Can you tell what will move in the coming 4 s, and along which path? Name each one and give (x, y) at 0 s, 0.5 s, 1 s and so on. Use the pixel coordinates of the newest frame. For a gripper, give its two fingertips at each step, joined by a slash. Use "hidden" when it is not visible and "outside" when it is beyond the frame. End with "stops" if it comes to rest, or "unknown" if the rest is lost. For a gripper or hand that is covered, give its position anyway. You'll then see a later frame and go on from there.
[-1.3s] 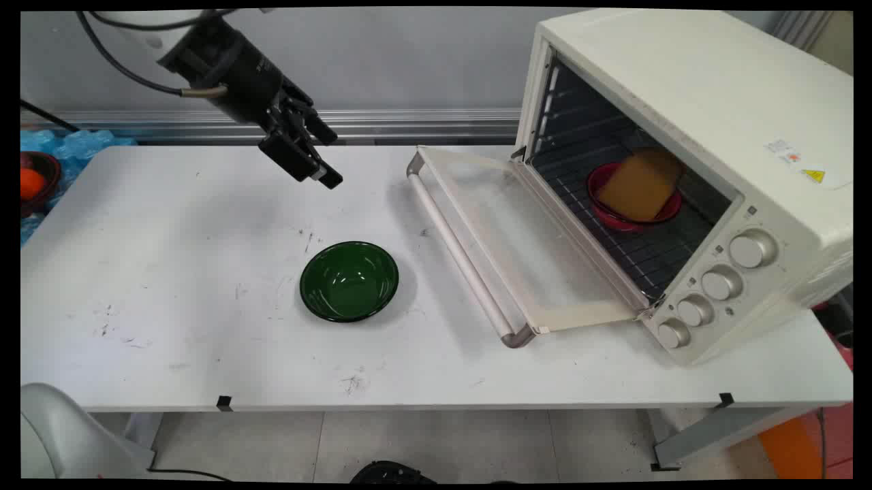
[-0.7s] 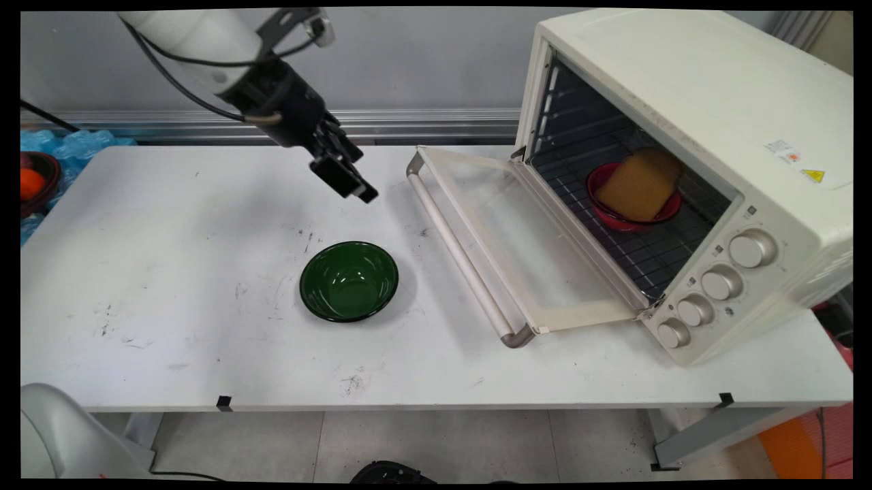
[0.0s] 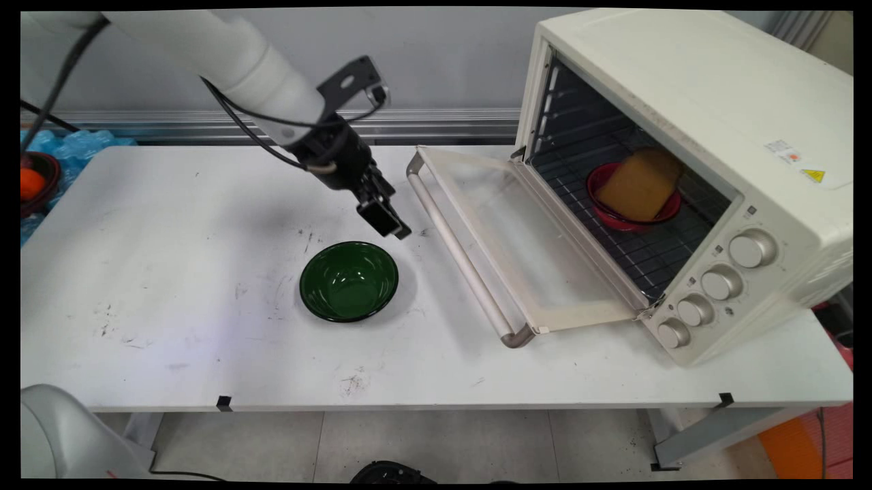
glass oven door with handle: (516, 241) (516, 241) (516, 241) (516, 241) (516, 241) (519, 239) (532, 228) (549, 212) (566, 196)
black robot gripper: (403, 234)/(391, 192) (422, 252)/(408, 210) (436, 261)/(422, 221) (442, 259)/(434, 235) (444, 251)/(441, 243) (450, 247)/(446, 240) (467, 229)/(463, 222) (488, 204)/(484, 197) (509, 179)/(505, 173)

